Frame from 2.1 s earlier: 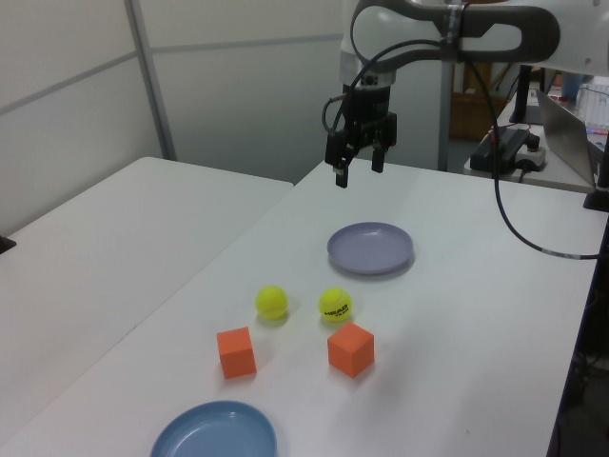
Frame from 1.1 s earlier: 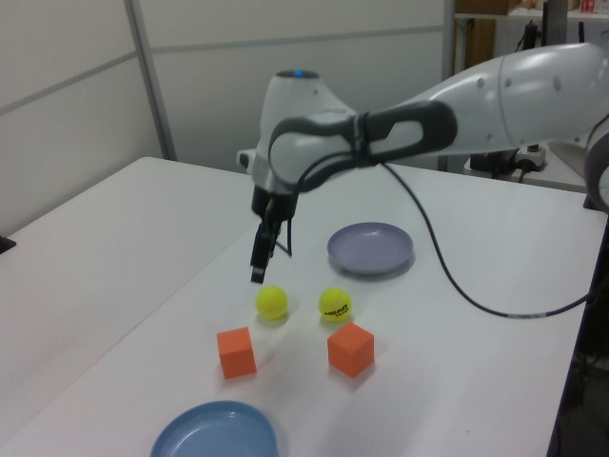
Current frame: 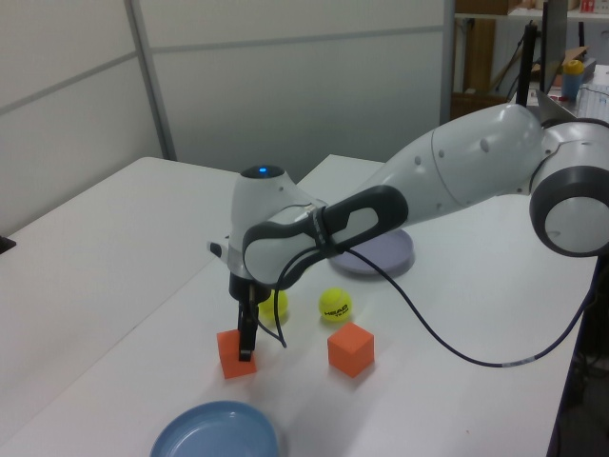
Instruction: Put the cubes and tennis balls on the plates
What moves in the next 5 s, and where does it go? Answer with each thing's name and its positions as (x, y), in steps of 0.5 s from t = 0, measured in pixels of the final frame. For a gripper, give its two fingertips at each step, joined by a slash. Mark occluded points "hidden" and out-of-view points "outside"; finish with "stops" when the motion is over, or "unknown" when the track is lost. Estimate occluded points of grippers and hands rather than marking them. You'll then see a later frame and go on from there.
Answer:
orange cube: (236, 352) (235, 352) (212, 360) (190, 390) (199, 436) (212, 453) stops
gripper: (246, 329)/(244, 359) (246, 339)/(244, 362) (217, 328)/(215, 349) (198, 376)/(199, 402) (206, 412)/(207, 442) (218, 396)/(208, 441) (292, 302)/(258, 332) (345, 309)/(311, 336) (368, 317)/(333, 343) (371, 327)/(337, 353) (371, 333)/(339, 360)

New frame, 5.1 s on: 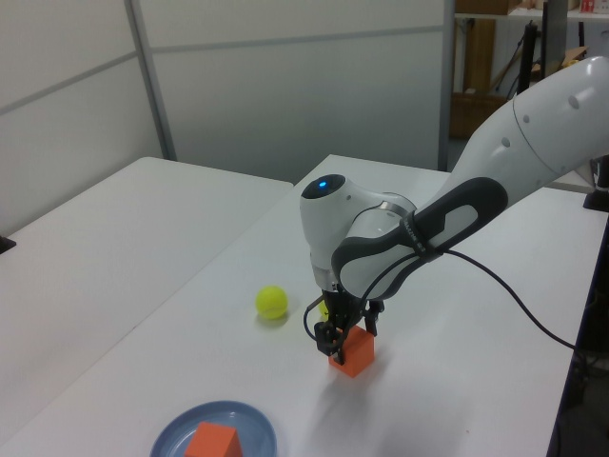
orange cube: (351, 349) (330, 329) (256, 334) (231, 395) (224, 411) (222, 418) (221, 426) (220, 415) (237, 427) stops
gripper: (372, 334)/(340, 361) (343, 322)/(321, 339) (272, 320)/(248, 340) (243, 383)/(218, 408) (237, 395)/(211, 420) (240, 404)/(202, 444) (230, 400)/(187, 438) (225, 386)/(180, 421) (250, 295)/(204, 321) (316, 267)/(279, 290) (348, 271)/(315, 293)

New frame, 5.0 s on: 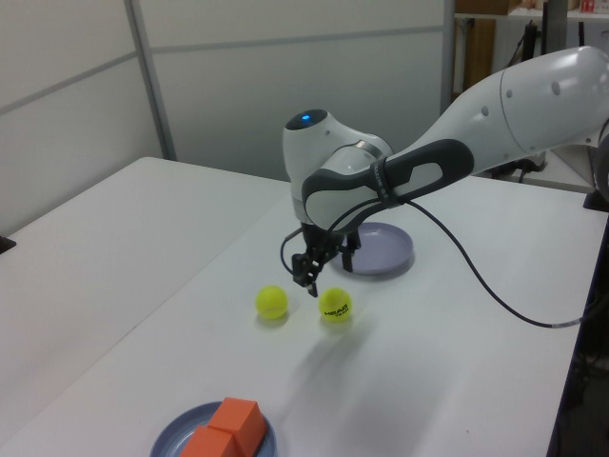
yellow tennis ball with HEAD logo: (335, 305) (338, 300) (338, 294) (340, 292) (341, 274) (340, 242) (361, 240) (354, 248) stops
gripper: (348, 271)/(315, 293) (366, 281)/(337, 303) (358, 287)/(331, 310) (361, 283)/(334, 305) (358, 289)/(336, 305) (353, 245)/(332, 256) (376, 242)/(354, 251) (370, 235)/(342, 248) (326, 224)/(294, 236) (287, 274)/(253, 285) (289, 282)/(256, 294)

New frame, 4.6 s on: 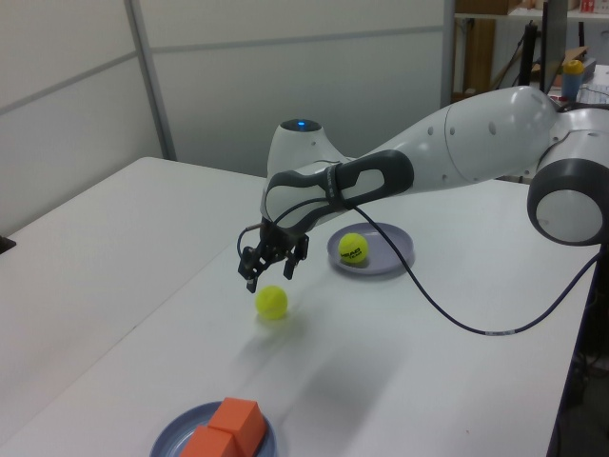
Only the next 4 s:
plain yellow tennis ball: (271, 302) (271, 302) (271, 302) (325, 245) (366, 207) (363, 231) stops
gripper: (287, 277)/(253, 289) (290, 286)/(257, 298) (284, 302)/(260, 311) (318, 215)/(293, 220) (381, 215)/(357, 220) (378, 228)/(349, 235) (360, 193)/(326, 201) (351, 192)/(318, 206) (358, 198)/(327, 213)

